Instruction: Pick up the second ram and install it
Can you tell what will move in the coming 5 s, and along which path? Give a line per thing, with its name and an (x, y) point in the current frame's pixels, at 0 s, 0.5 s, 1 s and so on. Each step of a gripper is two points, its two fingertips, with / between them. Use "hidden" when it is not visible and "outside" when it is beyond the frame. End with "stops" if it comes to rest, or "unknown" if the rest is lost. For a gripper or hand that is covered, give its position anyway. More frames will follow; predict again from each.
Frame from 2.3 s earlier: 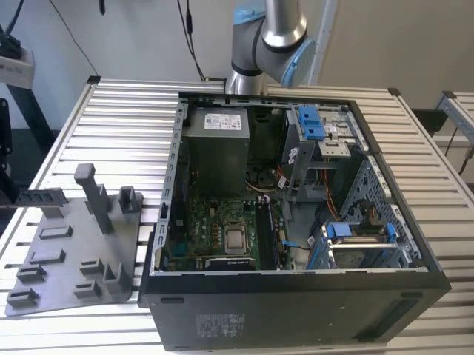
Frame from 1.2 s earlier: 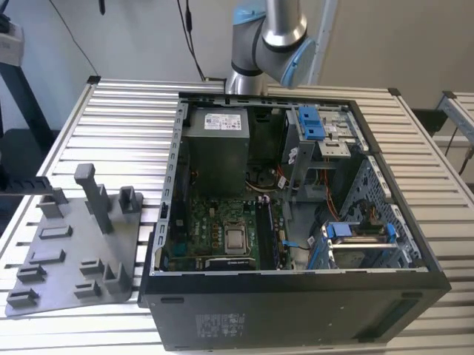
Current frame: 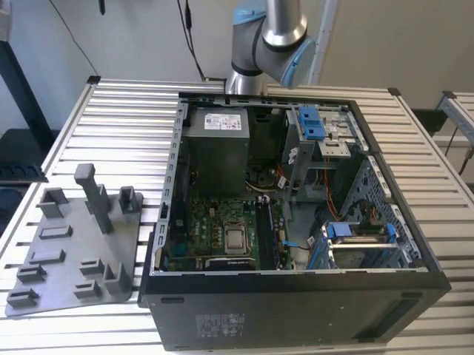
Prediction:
RAM stick: (0, 173) (0, 168) (0, 165) (0, 163) (0, 160) (0, 159) (2, 158) (6, 158) (11, 158) (15, 158) (20, 158)

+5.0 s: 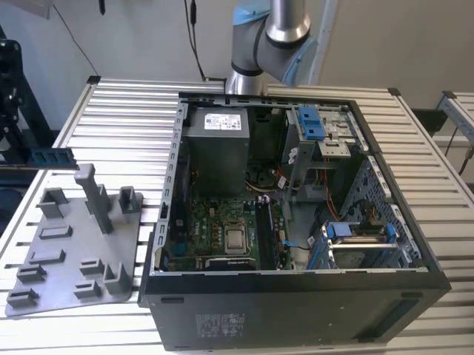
RAM stick: (20, 158) (31, 158) (41, 158) (52, 158) (64, 158) (77, 158) (91, 158) (104, 158) (116, 157) (126, 157) (136, 157)
black two-finger gripper: (18, 160)/(21, 157) (28, 160)/(32, 157) (39, 160)/(43, 157) (50, 160)/(53, 157) (61, 160)/(64, 157) (75, 160)/(78, 157) (88, 160)/(91, 157) (101, 160)/(104, 157) (113, 160)/(116, 157) (124, 160)/(127, 157) (135, 160)/(137, 157)

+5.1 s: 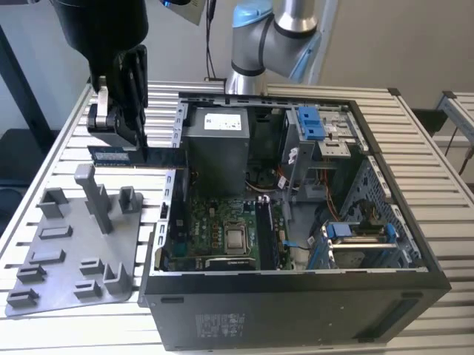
RAM stick: (139, 157) (150, 157) (161, 158) (173, 157) (186, 157) (198, 157) (210, 157) (225, 157) (240, 157) (254, 157) (264, 157)
black two-finger gripper: (137, 160)/(139, 157) (148, 160)/(150, 157) (159, 160)/(161, 157) (172, 160)/(174, 157) (184, 160)/(186, 156) (197, 160)/(198, 156) (210, 160)/(210, 156) (226, 160)/(226, 156) (241, 160)/(241, 156) (255, 160)/(255, 156) (265, 160)/(265, 156)

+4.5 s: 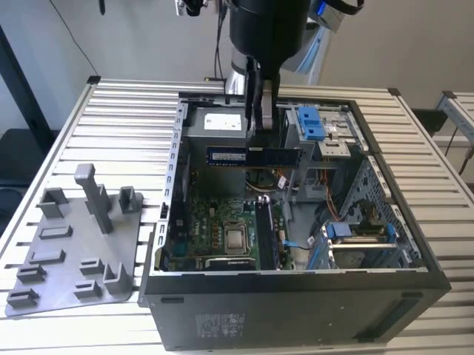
RAM stick: (254, 157) (264, 157) (273, 158) (277, 158) (285, 157) (295, 157) (298, 157) (298, 156) (298, 154) (296, 146) (294, 138)
black two-finger gripper: (255, 160)/(255, 156) (265, 160)/(265, 156) (275, 160)/(274, 156) (279, 160)/(278, 156) (287, 160)/(285, 156) (296, 160)/(295, 156) (300, 160)/(298, 156) (301, 160)/(299, 155) (300, 157)/(299, 153) (298, 149)/(297, 145) (296, 141)/(294, 137)

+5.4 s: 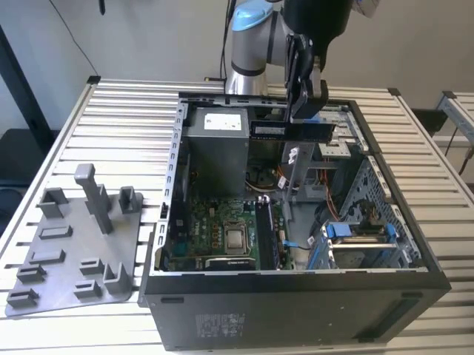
RAM stick: (292, 132) (290, 128) (288, 124) (287, 119) (285, 116) stops
black two-finger gripper: (294, 135)/(293, 130) (292, 131)/(291, 126) (291, 127)/(289, 122) (289, 121)/(287, 117) (287, 118)/(286, 114) (286, 116)/(285, 112) stops

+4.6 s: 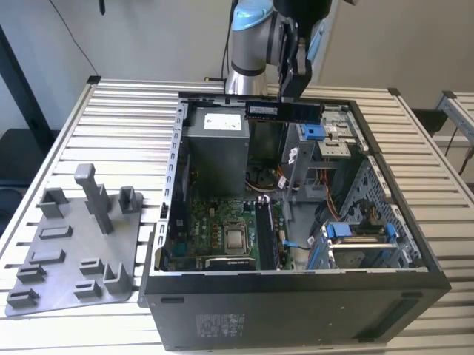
RAM stick: (284, 112) (284, 113) (284, 113) (285, 114) (285, 115) (283, 115) (281, 116) (282, 118) stops
black two-finger gripper: (285, 114)/(284, 110) (285, 115)/(285, 110) (284, 115)/(285, 111) (284, 116)/(285, 111) (283, 116)/(285, 112) (282, 117)/(283, 113) (281, 118)/(282, 113) (281, 119)/(282, 115) stops

